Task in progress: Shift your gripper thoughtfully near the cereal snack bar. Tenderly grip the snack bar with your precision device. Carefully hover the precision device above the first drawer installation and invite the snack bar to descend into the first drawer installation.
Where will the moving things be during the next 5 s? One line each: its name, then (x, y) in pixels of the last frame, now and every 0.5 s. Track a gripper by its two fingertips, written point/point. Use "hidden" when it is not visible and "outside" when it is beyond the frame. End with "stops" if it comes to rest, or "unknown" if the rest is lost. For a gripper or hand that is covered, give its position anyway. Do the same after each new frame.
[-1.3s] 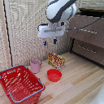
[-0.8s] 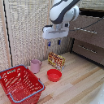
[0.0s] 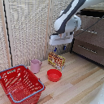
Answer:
yellow patterned cereal snack box: (56, 61) (56, 61) (57, 61) (58, 61) (59, 58) (60, 48) (62, 35) (66, 20) (72, 7) (80, 0) (87, 0)
gripper: (64, 49)/(56, 50) (62, 53)/(55, 54) (61, 59)/(54, 60) (60, 59)/(55, 60) (59, 56)/(57, 56) (61, 46)/(59, 46) (62, 34)/(60, 34) (67, 19)/(64, 19) (72, 3)/(70, 3) outside outside

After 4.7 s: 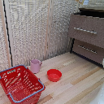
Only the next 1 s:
yellow patterned cereal snack box: (83, 0) (90, 0) (96, 3)

